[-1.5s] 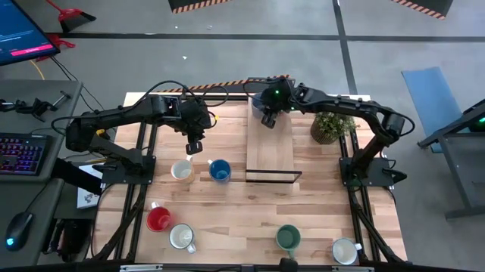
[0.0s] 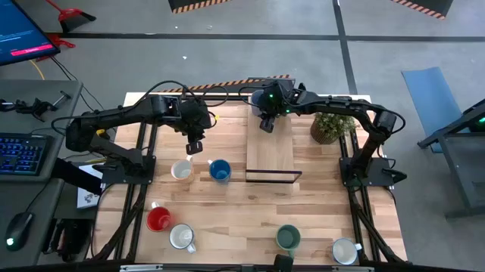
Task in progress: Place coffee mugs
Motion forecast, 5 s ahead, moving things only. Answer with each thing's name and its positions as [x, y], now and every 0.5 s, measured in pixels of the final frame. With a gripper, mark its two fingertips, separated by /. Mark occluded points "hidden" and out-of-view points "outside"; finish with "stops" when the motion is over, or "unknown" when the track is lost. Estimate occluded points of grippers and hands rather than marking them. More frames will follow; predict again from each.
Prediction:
robot's left gripper: [204, 133]/[204, 136] [204, 133]/[204, 136] [204, 133]/[204, 136] [203, 133]/[204, 136] [212, 140]/[213, 144] [223, 159]/[223, 163] [222, 159]/[223, 163] [219, 157]/[220, 161] stops
robot's right gripper: [258, 115]/[260, 111] [256, 112]/[258, 107] [262, 133]/[262, 128] [301, 156]/[302, 151] [312, 167]/[313, 162] [315, 174]/[315, 171] stops

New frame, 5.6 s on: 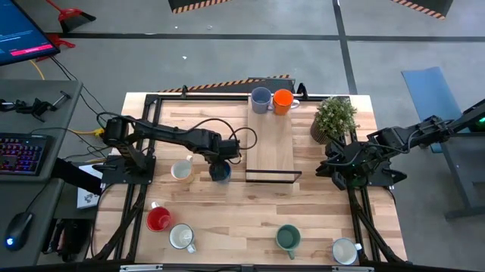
blue mug: [220, 171] [220, 171] [230, 143] [242, 133] [253, 123] [261, 117] [257, 123] [256, 127] [257, 127] stops
robot's left gripper: [220, 159]/[221, 166] [220, 162]/[220, 162] [231, 131]/[231, 132] [244, 120]/[244, 120] [250, 117]/[250, 117] [261, 107]/[261, 107] [255, 116]/[255, 116] [256, 119]/[256, 119] [256, 118]/[257, 119] [256, 117]/[257, 120] [258, 113]/[260, 118]

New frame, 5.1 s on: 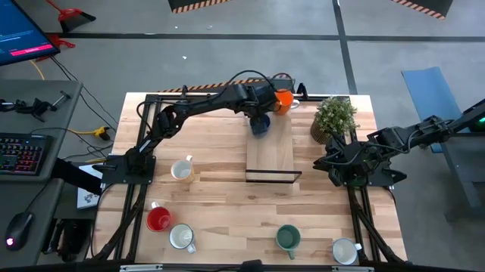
robot's left gripper: [259, 111]/[260, 117] [258, 121]/[259, 126] [262, 139]/[263, 144] [262, 131]/[262, 136] [262, 130]/[262, 135] [238, 146]/[238, 151] [196, 165]/[197, 171] [185, 173]/[187, 179] [186, 172]/[189, 178] stops

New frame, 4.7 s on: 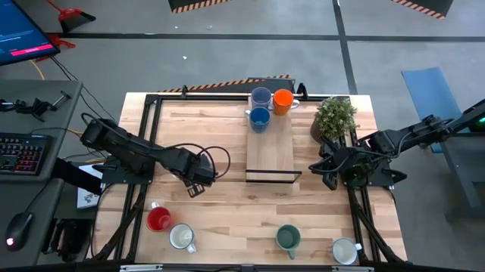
robot's left gripper: [190, 172]/[192, 177] [190, 172]/[192, 177] [193, 171]/[193, 171] [210, 150]/[210, 150] [240, 138]/[240, 138] [252, 149]/[252, 149] [256, 153]/[256, 154] [262, 151]/[262, 155] [264, 149]/[265, 152] [238, 152]/[238, 156] [242, 149]/[242, 152]

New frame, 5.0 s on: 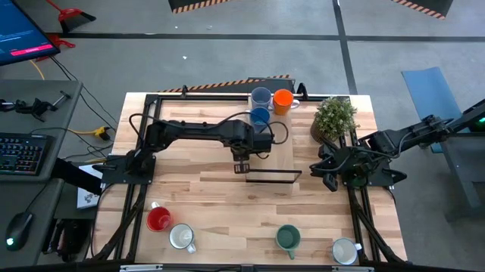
peach mug with white interior: [259, 146] [260, 144] [265, 145] [275, 147] [279, 148] [279, 148] [279, 148] [279, 148] [279, 147] [279, 145] hidden
robot's left gripper: [241, 149]/[241, 153] [244, 146]/[244, 150] [253, 147]/[253, 150] [267, 145]/[267, 149] [250, 140]/[250, 144] [208, 146]/[208, 150] [203, 150]/[204, 154] [210, 150]/[211, 153] stops
robot's right gripper: [311, 174]/[312, 172] [312, 175]/[312, 172] [312, 175]/[312, 172] [312, 174]/[312, 171] [299, 166]/[299, 162] [287, 143]/[287, 139] [276, 146]/[276, 143] [282, 165]/[282, 163] [280, 167]/[280, 165] [279, 157]/[279, 155] [281, 147]/[281, 145]

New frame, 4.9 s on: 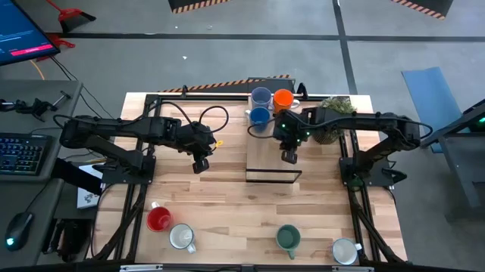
robot's right gripper: [280, 148]/[280, 146] [280, 150]/[281, 148] [277, 145]/[277, 144] [279, 139]/[279, 137] [281, 134]/[281, 132] [283, 139]/[284, 137] [295, 145]/[296, 144] [287, 140]/[287, 138] [285, 135]/[286, 133] stops

